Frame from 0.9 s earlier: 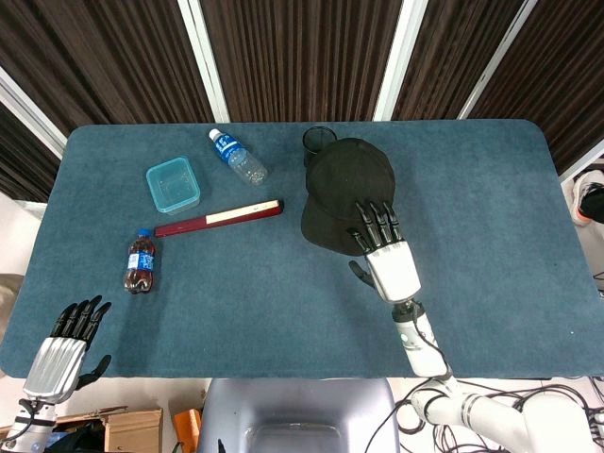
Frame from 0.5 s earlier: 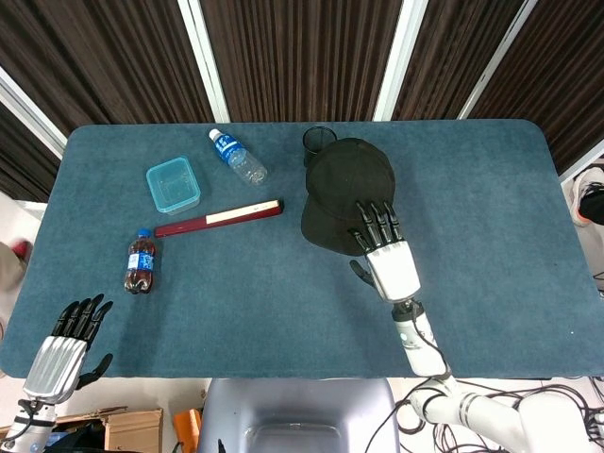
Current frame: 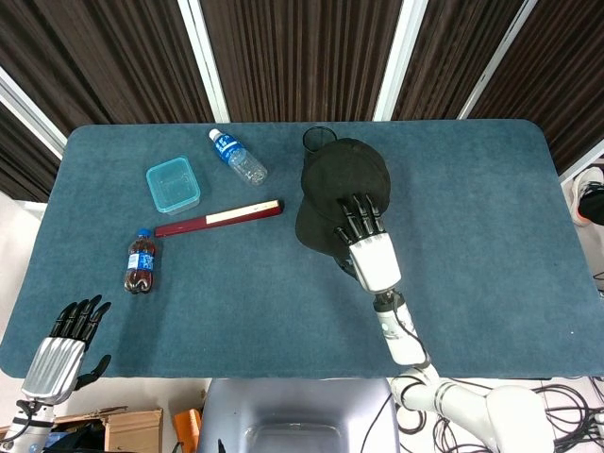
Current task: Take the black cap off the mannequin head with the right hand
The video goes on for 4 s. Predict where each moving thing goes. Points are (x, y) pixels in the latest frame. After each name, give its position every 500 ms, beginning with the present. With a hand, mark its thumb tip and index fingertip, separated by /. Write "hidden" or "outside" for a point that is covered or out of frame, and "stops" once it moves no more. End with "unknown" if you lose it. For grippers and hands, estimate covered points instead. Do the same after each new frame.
black cap: (343, 196) (347, 188) (346, 183) (352, 163) (401, 133) (484, 168) (461, 221) (446, 253) (445, 270)
right robot hand: (338, 256)/(338, 229) (341, 242)/(344, 227) (342, 234)/(344, 224) (350, 217)/(351, 208) (393, 197)/(393, 190) (468, 226)/(469, 217) (448, 263)/(448, 253) (439, 297)/(437, 270) (451, 345)/(434, 299)

